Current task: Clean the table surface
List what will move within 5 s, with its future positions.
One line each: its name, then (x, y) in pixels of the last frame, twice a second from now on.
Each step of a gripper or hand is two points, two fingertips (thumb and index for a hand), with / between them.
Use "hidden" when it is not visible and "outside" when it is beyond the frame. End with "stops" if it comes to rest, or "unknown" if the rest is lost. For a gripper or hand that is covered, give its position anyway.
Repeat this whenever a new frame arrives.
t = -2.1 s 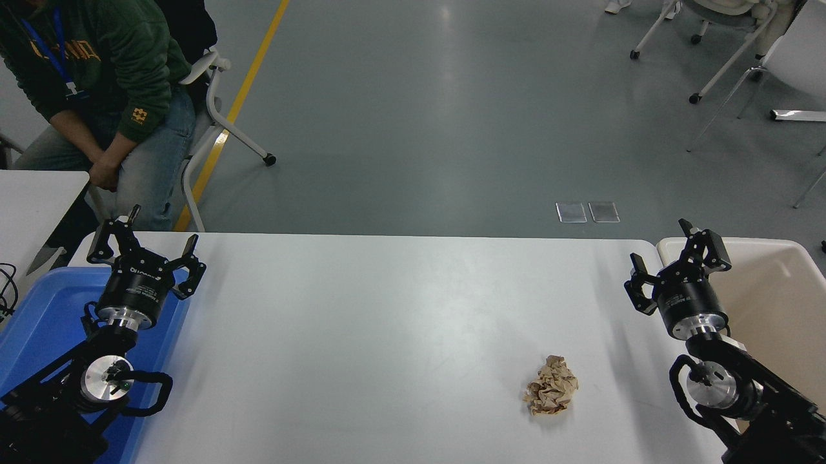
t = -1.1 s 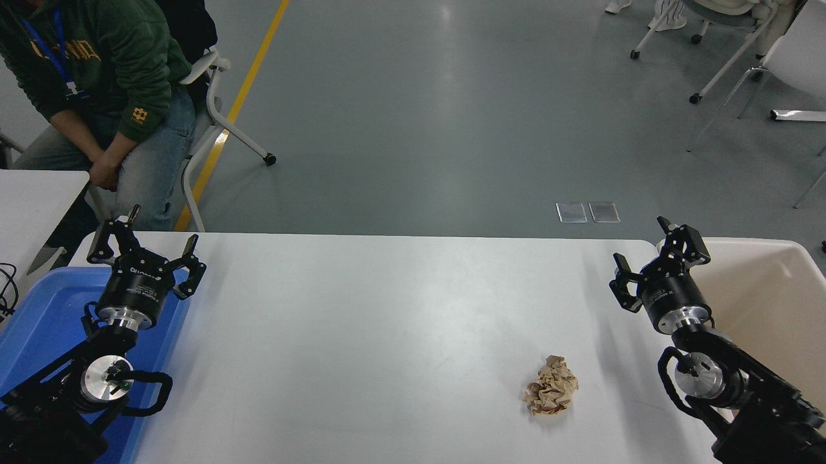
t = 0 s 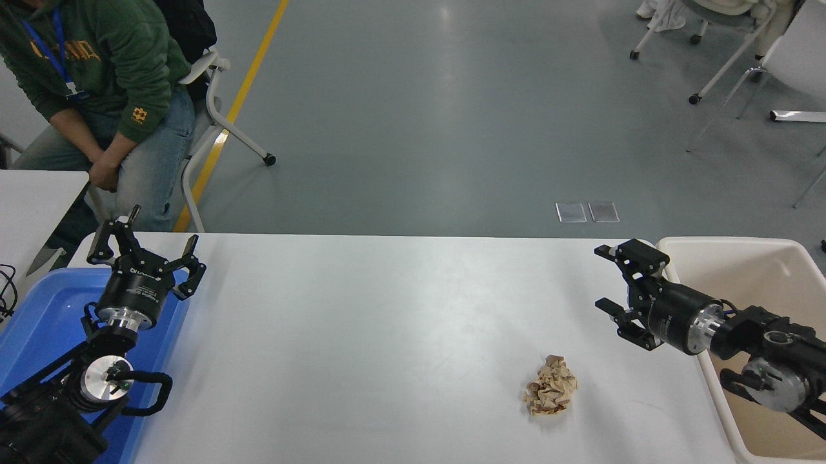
robot's right gripper: (593, 250)/(596, 297) (578, 288)/(602, 329) (567, 356)/(605, 385) (545, 367)/(584, 390) (530, 366)/(569, 388) (523, 363)/(562, 386) (520, 371)/(561, 389) (516, 358)/(557, 369) (509, 366)/(549, 364) (515, 373)/(554, 363) (502, 382)/(540, 365)

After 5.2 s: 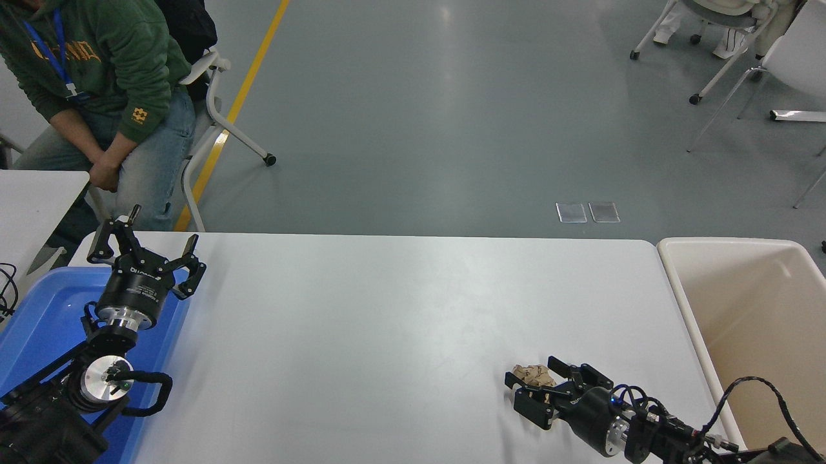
crumpled brown paper ball: (536, 388) (536, 388) (534, 387) (534, 388) (532, 387) (540, 354) (579, 320) (638, 281) (727, 239) (765, 249) (781, 284)
right hand: (90, 177)/(95, 187) (90, 177)/(95, 187) (90, 177)/(95, 187) (90, 177)/(95, 187) (90, 177)/(95, 187) (90, 178)/(95, 188) (72, 152)/(76, 162) (6, 19)/(0, 26) (8, 1)/(0, 7) (6, 2)/(0, 5) (29, 45)/(20, 49)
robot's right gripper: (501, 379)/(539, 362) (501, 380)/(539, 363) (502, 386)/(540, 369) (517, 376)/(517, 376) (514, 380)/(514, 380) (523, 344)/(523, 344) (567, 303)/(567, 303) (627, 263)/(627, 263) (722, 221)/(722, 221) (759, 238)/(759, 238) (784, 281)/(784, 281)

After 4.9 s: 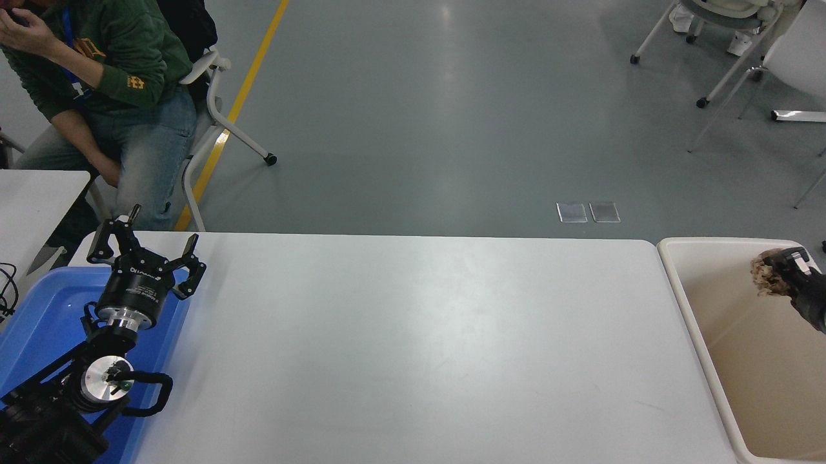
crumpled brown paper ball: (774, 273) (806, 327) (814, 339) (803, 335) (801, 334) (801, 335) (808, 335) hidden hidden hidden hidden
right hand: (14, 10)/(1, 12) (90, 188)/(97, 199) stops
robot's right gripper: (776, 269)/(776, 269) (818, 319)/(818, 319) (824, 327)/(824, 327) (812, 322)/(812, 322) (811, 321)/(811, 321) (802, 307)/(825, 338) (817, 298)/outside (821, 296)/outside (818, 281)/(824, 331) (825, 253)/(817, 302) (795, 233)/(759, 275)

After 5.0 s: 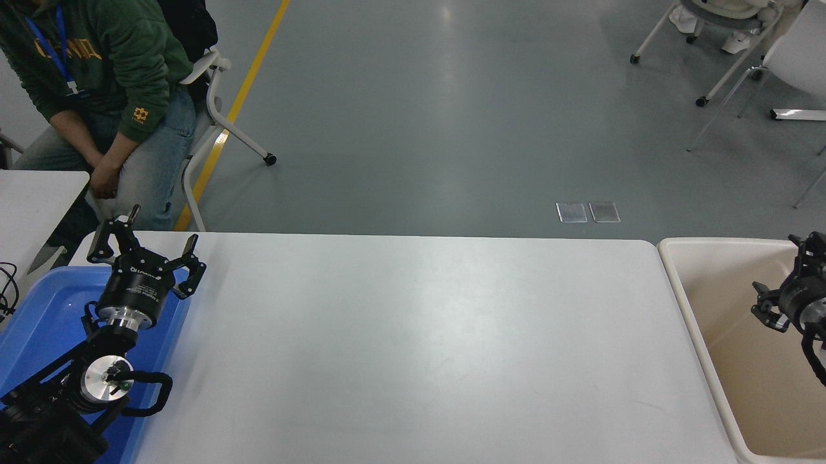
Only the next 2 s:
robot's right gripper: (794, 233)/(757, 275) (750, 210)/(699, 244) (718, 205)/(662, 231) (694, 193)/(647, 225) (677, 194)/(634, 229)

